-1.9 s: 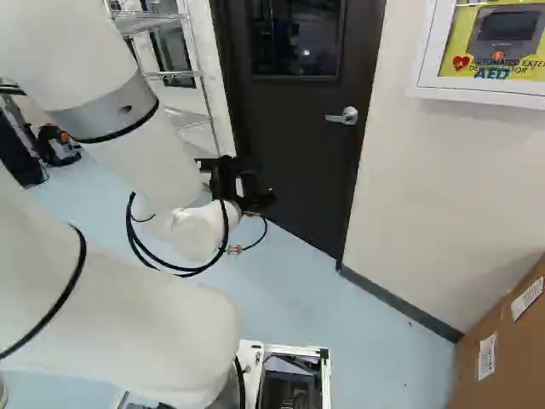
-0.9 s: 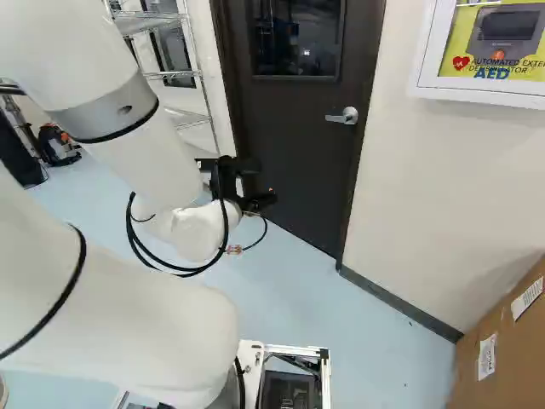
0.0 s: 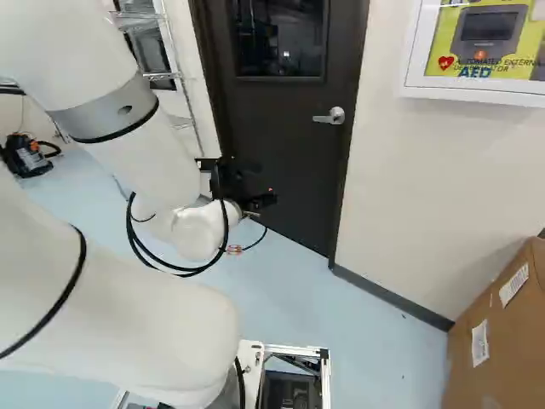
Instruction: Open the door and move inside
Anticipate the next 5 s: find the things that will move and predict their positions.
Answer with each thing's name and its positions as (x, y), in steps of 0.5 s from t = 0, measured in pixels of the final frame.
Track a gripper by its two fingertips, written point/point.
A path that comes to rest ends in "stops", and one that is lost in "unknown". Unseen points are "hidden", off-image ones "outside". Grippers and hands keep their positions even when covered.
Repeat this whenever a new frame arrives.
dark door with window and lever handle: (278, 111) (252, 112) (225, 117) (199, 121) (176, 125) (168, 129) (161, 132) (155, 135) stops
black robot gripper: (272, 191)/(230, 179) (272, 191)/(230, 179) (272, 191)/(230, 179) (272, 191)/(230, 179) (272, 191)/(230, 179) (272, 191)/(230, 179) (272, 191)/(230, 179) (272, 191)/(230, 179) (272, 189)/(230, 178) (271, 183)/(230, 173) (269, 170)/(229, 165)

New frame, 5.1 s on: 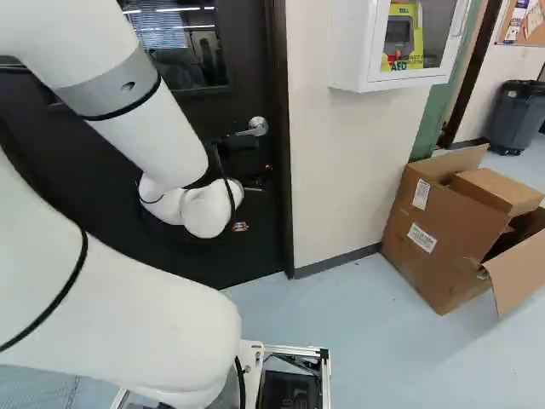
black robot gripper: (269, 167)/(229, 163) (267, 151)/(229, 154) (261, 134)/(230, 148) (256, 124)/(235, 146) (251, 115)/(240, 144) (249, 111)/(245, 143) (248, 114)/(246, 144) (249, 122)/(248, 144) (249, 132)/(247, 141) (247, 138)/(247, 146) (247, 139)/(247, 146)

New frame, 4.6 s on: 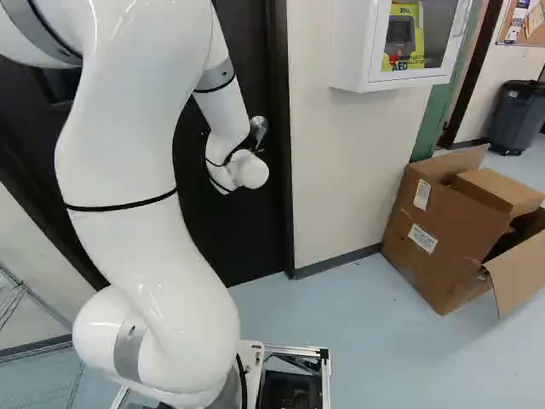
black robot gripper: (247, 140)/(247, 147) (247, 139)/(247, 146) (246, 139)/(246, 146) (245, 136)/(245, 143) (243, 130)/(243, 138) (242, 129)/(242, 137) (243, 132)/(243, 140) (243, 133)/(244, 141) (243, 134)/(244, 142) (243, 134)/(243, 141) (240, 132)/(238, 143)

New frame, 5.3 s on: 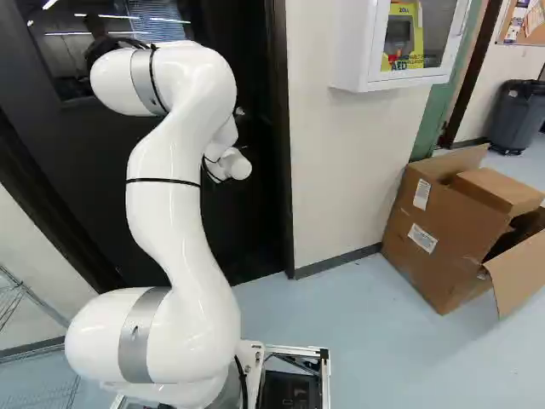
dark door with window and lever handle: (147, 126) (147, 126) (147, 126) (147, 126) (147, 126) (147, 126) (147, 126) (147, 126) (147, 126) (133, 129) (123, 132)
black robot gripper: (238, 131)/(232, 146) (234, 135)/(224, 148) (230, 139)/(215, 151) (225, 142)/(206, 154) (220, 147)/(196, 156) (221, 152)/(190, 157) (228, 159)/(192, 158) (231, 165)/(194, 162) stops

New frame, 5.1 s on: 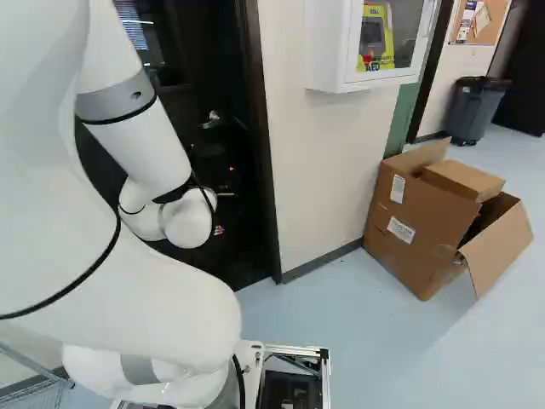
dark door with window and lever handle: (122, 133) (124, 135) (130, 137) (134, 138) stops
black robot gripper: (232, 169)/(193, 165) (232, 169)/(193, 165) (232, 169)/(193, 165) (232, 169)/(193, 165) (232, 169)/(193, 165) (233, 169)/(194, 165) (235, 169)/(195, 165) (239, 168)/(200, 163) (252, 165)/(214, 157) (265, 162)/(229, 153) (267, 161)/(232, 151)

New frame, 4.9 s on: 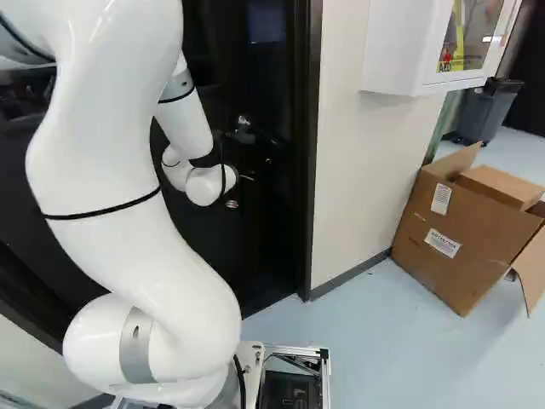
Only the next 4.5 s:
dark door with window and lever handle: (136, 141) (136, 141) (133, 140) (131, 139) (126, 138) (121, 136) (115, 135) (110, 133) stops
black robot gripper: (269, 161)/(233, 151) (260, 163)/(227, 153) (251, 164)/(219, 156) (241, 165)/(211, 158) (232, 163)/(203, 157) (222, 160)/(195, 155) (213, 157)/(186, 153) (207, 156)/(182, 153) (207, 159)/(181, 155) (206, 163)/(178, 159)

